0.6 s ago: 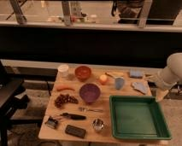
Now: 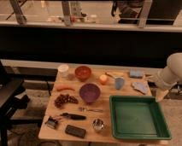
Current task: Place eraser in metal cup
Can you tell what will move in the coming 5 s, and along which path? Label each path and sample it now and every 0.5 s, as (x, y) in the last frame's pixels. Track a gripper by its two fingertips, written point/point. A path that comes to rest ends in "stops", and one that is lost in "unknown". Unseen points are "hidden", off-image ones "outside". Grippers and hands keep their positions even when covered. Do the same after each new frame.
robot's right gripper: (157, 99)/(145, 80) (157, 99)/(145, 80) (157, 99)/(145, 80) (157, 99)/(145, 80) (154, 102)/(139, 83) (148, 106)/(131, 87) (143, 110)/(124, 91) (136, 114)/(117, 95) (127, 119)/(108, 100) (119, 123)/(99, 105) (114, 128)/(95, 108)

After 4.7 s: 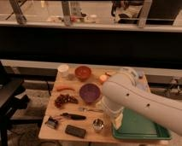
robot's right gripper: (117, 125)/(97, 106) (109, 129)/(90, 110) (105, 132)/(87, 112) (100, 134)/(82, 114) (94, 135)/(77, 115) (89, 136)/(73, 115) (86, 136)/(72, 115) (84, 135)/(71, 114) (81, 135)/(69, 114) (78, 135)/(67, 115) (78, 135)/(67, 115)

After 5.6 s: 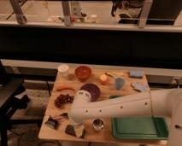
robot's right gripper: (78, 135)/(68, 115) (80, 138)/(73, 116) (82, 140)/(75, 118) (82, 140)/(76, 118) (81, 142)/(74, 120) (80, 143)/(74, 122) (80, 141)/(75, 126) (80, 143)/(74, 124) (78, 137)/(76, 129) (77, 132)/(77, 131) (79, 127)/(79, 126)

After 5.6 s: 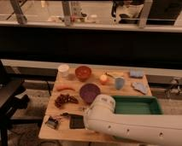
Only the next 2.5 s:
black rectangular eraser: (82, 122) (88, 122) (94, 121) (97, 122) stops
robot's right gripper: (85, 121)/(85, 119) (93, 118)/(93, 116) (99, 118)/(99, 116) (100, 120)/(100, 118) (100, 124)/(99, 114) (101, 131)/(99, 108)

